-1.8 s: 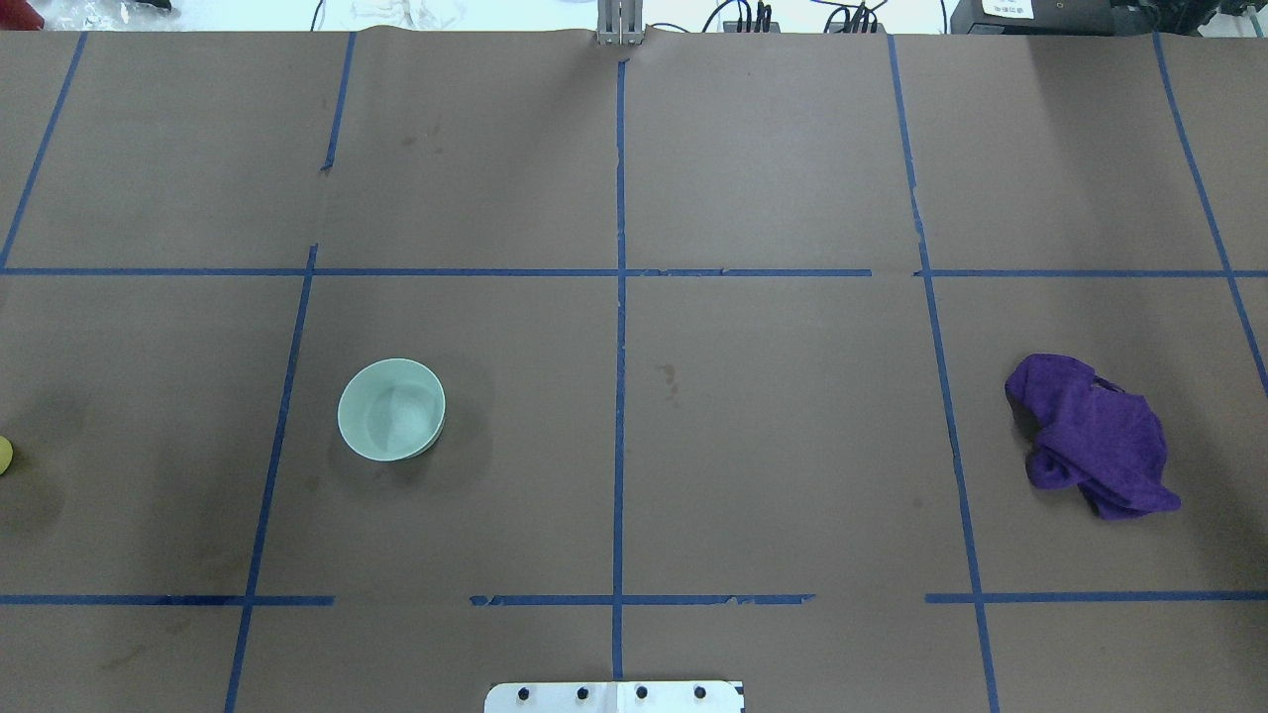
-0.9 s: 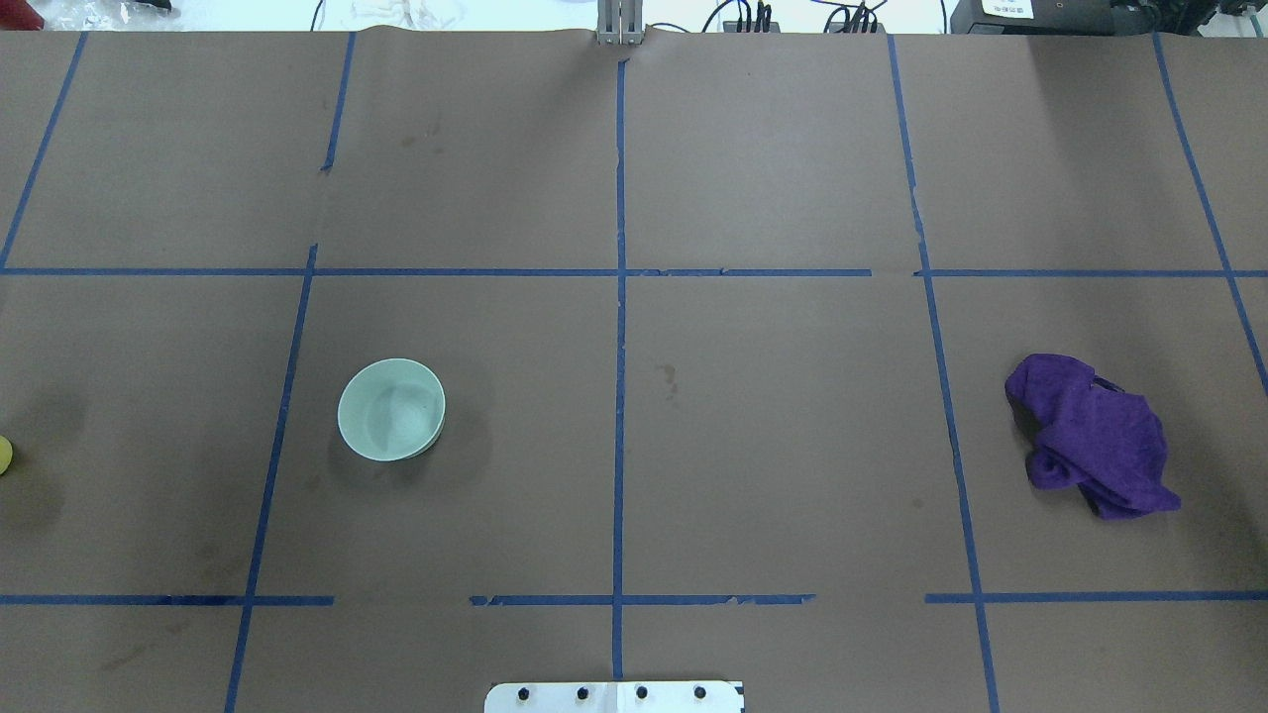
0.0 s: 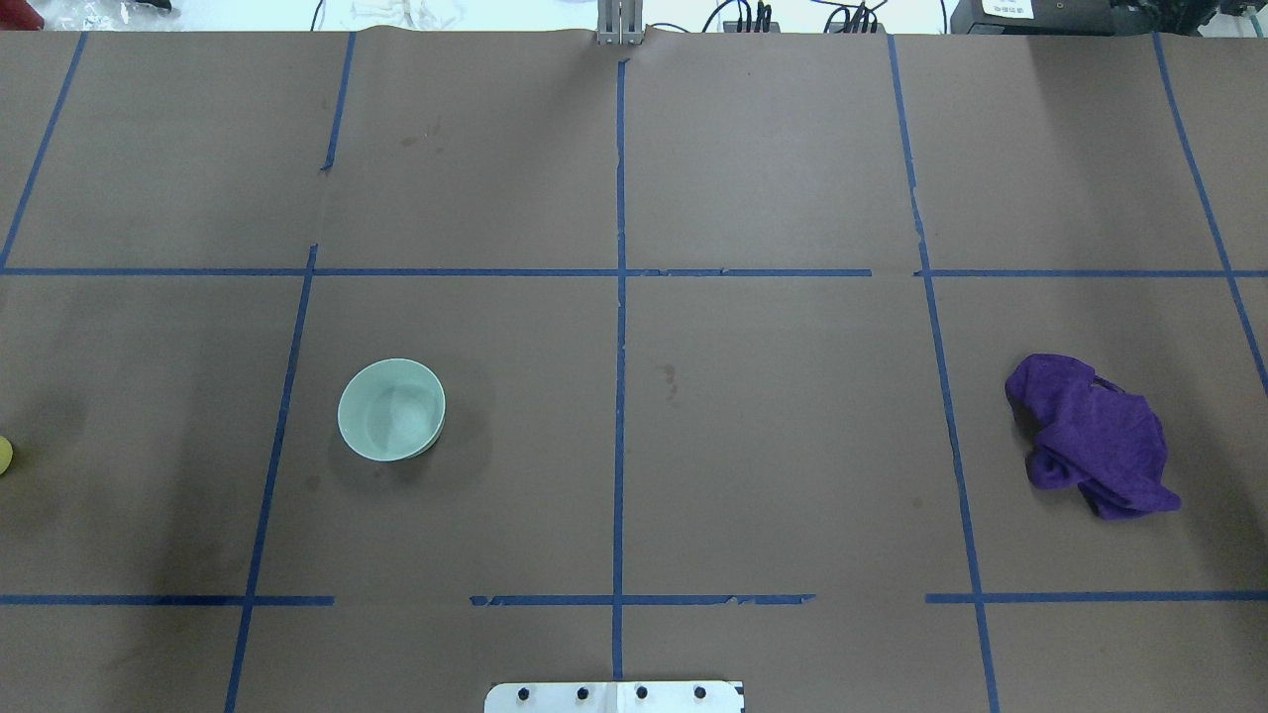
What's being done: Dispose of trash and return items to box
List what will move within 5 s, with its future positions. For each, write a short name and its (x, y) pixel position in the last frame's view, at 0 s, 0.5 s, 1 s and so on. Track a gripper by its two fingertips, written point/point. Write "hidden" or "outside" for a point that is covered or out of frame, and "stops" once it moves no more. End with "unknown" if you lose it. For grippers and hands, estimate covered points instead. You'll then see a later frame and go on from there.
yellow cup: (2, 456) (2, 456) (2, 456) (2, 448) (1, 403) hidden hidden hidden hidden hidden hidden
robot's right gripper: outside outside outside outside (1253, 299)/outside (1164, 340)/(1223, 331) (1118, 377)/(1180, 367) (1106, 388)/(1169, 378) (1102, 386)/(1165, 373) (1089, 393)/(1153, 378) (1064, 400)/(1130, 385)

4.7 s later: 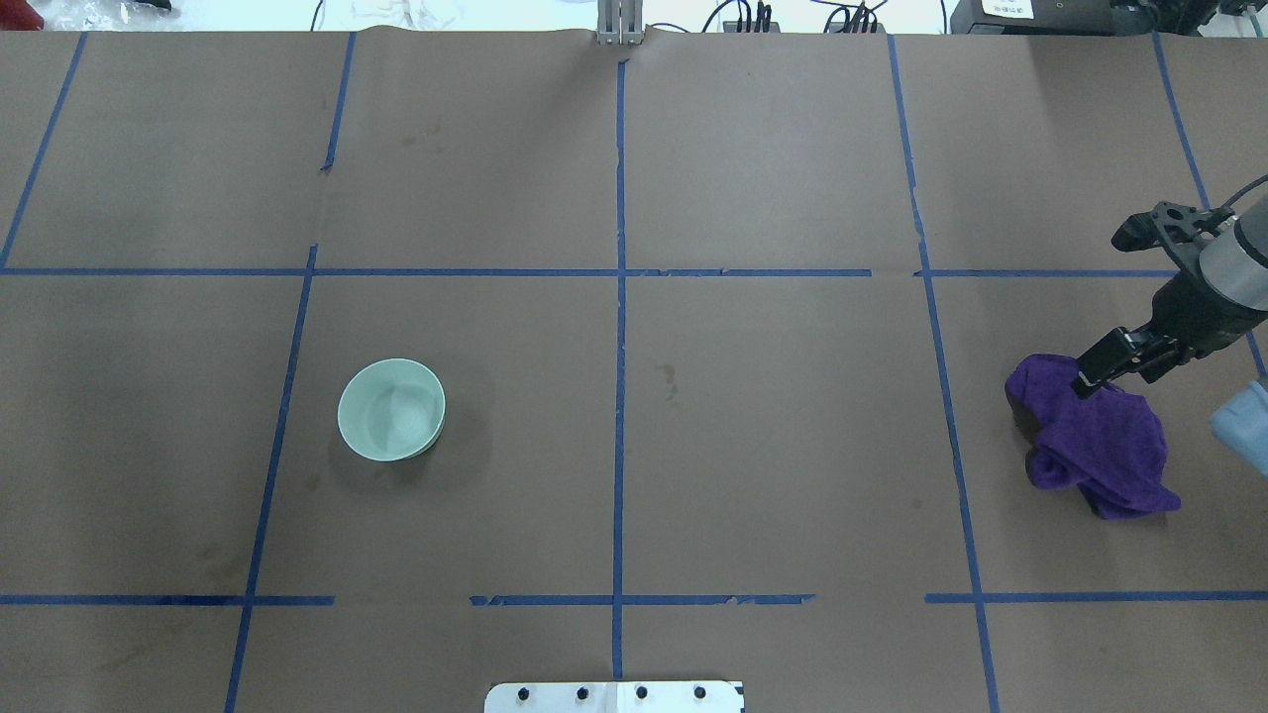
purple cloth: (1092, 436) (1092, 436) (1093, 437) (1094, 438) (1105, 409) (1215, 325) hidden hidden hidden hidden hidden
pale green bowl: (390, 410) (390, 410) (390, 410) (390, 410) (390, 410) (390, 410) (390, 410) (391, 411) (392, 413) (380, 368) (164, 204)
robot's left gripper: outside outside outside outside (54, 319)/(127, 328) (233, 372)/(306, 369) (295, 393)/(365, 390) (331, 418)/(378, 418) (351, 422)/(364, 422) (345, 385)/(348, 385) (158, 201)/(160, 201)
robot's right gripper: (1078, 395)/(1143, 381) (1060, 403)/(1127, 388) (1040, 407)/(1105, 398) (1071, 410)/(1091, 408) (1134, 369)/(1137, 369) outside outside outside outside outside outside

